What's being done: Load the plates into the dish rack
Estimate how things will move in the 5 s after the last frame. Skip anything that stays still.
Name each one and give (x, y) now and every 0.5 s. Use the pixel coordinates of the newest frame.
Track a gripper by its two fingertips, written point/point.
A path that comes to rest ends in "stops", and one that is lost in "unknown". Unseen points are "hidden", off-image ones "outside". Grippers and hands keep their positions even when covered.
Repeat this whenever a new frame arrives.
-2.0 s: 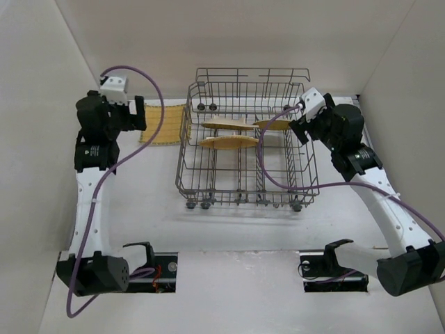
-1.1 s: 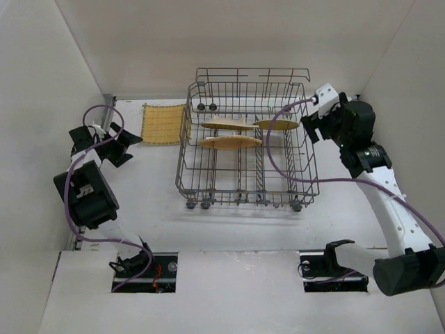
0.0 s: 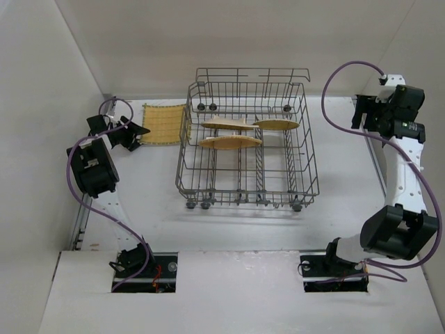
square woven bamboo plate: (165, 125) (169, 122) (166, 125) (138, 117) (138, 100) (143, 84) (169, 87) (199, 95) (214, 101) (223, 121) (218, 153)
robot's left gripper: (145, 141)/(149, 132) (149, 137)/(150, 135) (144, 137)/(145, 136) (112, 126)/(113, 125) (110, 117)/(111, 116) (113, 92)/(114, 90) (149, 89)/(150, 88) (166, 92)/(168, 91) (178, 91)/(180, 91) (193, 110)/(196, 112) (203, 132)/(205, 135)
robot's right gripper: (354, 119)/(379, 121) (353, 120)/(378, 122) (349, 118)/(374, 119) (330, 116)/(353, 115) (324, 113)/(346, 110) (314, 111)/(335, 106) (306, 111)/(327, 103) (306, 111)/(327, 101) (304, 111)/(325, 102) (304, 113)/(326, 102) (308, 120)/(330, 109)

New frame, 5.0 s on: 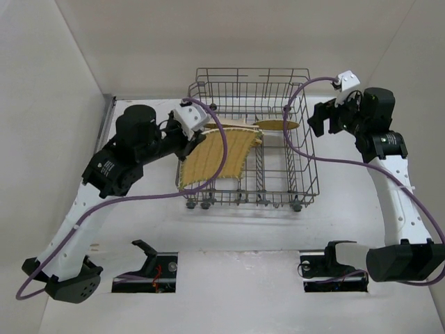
square woven bamboo plate: (218, 154) (218, 158) (226, 155) (233, 151) (234, 161) (234, 162) (225, 161) (230, 157) (228, 155) (222, 152) (217, 162)
robot's left gripper: (203, 132)/(205, 135) (212, 136)/(213, 139) (226, 134)/(228, 137) (234, 124)/(236, 127) (236, 138)/(238, 141) (241, 136)/(243, 140) (240, 145)/(242, 150) (226, 136)/(233, 150) (203, 115)/(225, 148) (178, 133)/(203, 163) (112, 113)/(147, 117)
robot's right gripper: (308, 120)/(330, 109) (307, 123)/(329, 111) (264, 134)/(277, 103) (261, 177)/(261, 145) (264, 175)/(265, 142) (260, 171)/(261, 139) (253, 156)/(253, 153) (252, 156)/(252, 152) (250, 152)/(251, 149) (249, 150)/(250, 147) (245, 156)/(245, 152)

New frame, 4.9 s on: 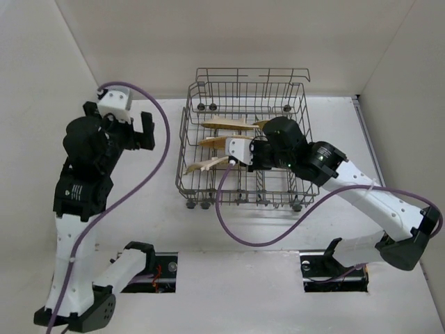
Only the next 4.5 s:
square woven bamboo plate: (217, 164) (219, 152) (225, 155) (227, 159) (225, 160) (225, 163) (224, 170) (224, 174) stops
robot's left gripper: (119, 115)/(154, 122) (115, 125)/(148, 126) (113, 131)/(144, 131) (107, 137)/(137, 134) (107, 136)/(136, 133) (103, 135)/(132, 131) (101, 136)/(130, 132) (106, 138)/(135, 135) (111, 142)/(141, 139) (112, 148)/(140, 146)
robot's right gripper: (246, 155)/(246, 151) (245, 144)/(245, 141) (247, 150)/(248, 146) (248, 156)/(248, 153) (245, 153)/(245, 150) (244, 158)/(244, 155) (240, 169)/(240, 166) (234, 193)/(239, 167) (249, 151)/(264, 126) (320, 135)/(346, 131)

